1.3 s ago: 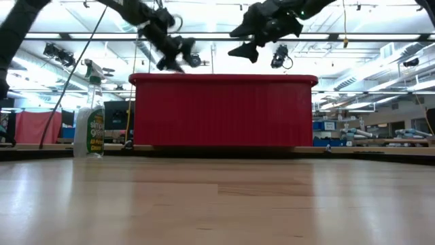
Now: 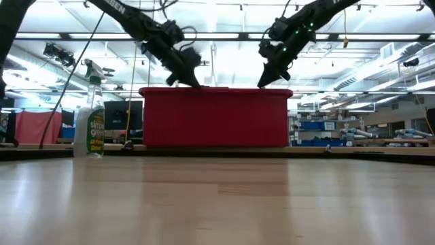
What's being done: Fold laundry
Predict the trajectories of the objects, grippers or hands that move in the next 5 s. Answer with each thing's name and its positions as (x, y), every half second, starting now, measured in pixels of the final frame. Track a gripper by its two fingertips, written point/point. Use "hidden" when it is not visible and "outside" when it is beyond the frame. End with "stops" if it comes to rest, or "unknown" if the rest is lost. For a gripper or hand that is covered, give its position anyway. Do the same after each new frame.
robot's left gripper: (202, 89)/(202, 89) (208, 34)/(208, 34) (205, 22)/(205, 22) (171, 29)/(171, 29) (167, 44)/(167, 44) (150, 48)/(150, 48) (143, 54)/(143, 54) (141, 62)/(141, 62) (133, 63)/(133, 63) (122, 63)/(122, 63) (124, 63)/(124, 63)
robot's right gripper: (259, 83)/(259, 83) (250, 37)/(250, 37) outside (285, 2)/(285, 2) (307, 34)/(307, 34) (329, 46)/(329, 46) (335, 49)/(335, 49) (338, 57)/(338, 57) (335, 56)/(335, 56) (336, 58)/(336, 59) (337, 59)/(336, 60)

